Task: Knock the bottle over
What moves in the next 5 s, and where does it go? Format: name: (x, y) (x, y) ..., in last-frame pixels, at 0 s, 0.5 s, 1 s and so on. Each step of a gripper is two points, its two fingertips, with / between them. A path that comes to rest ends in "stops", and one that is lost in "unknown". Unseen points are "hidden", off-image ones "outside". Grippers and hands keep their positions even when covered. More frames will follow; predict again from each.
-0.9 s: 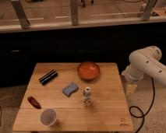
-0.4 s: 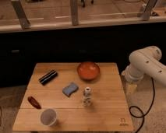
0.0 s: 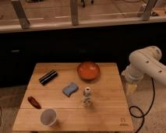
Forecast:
robot's right gripper: (127, 96)/(121, 78) (127, 96)/(121, 78) (127, 96)/(121, 78) (126, 97)/(120, 78) (120, 98)/(113, 80) (115, 99)/(108, 81) (113, 100)/(106, 81) (108, 98)/(103, 85) (104, 93)/(103, 90) (101, 94)/(100, 93) (98, 95)/(97, 94)

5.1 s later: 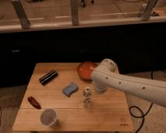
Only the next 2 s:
white patterned bottle: (87, 98) (87, 98) (85, 97) (78, 101) (72, 107)
robot's right gripper: (97, 96)/(96, 94) (94, 96)/(93, 95) (91, 96)/(90, 94) (88, 94)/(87, 93) (87, 93)/(86, 92)

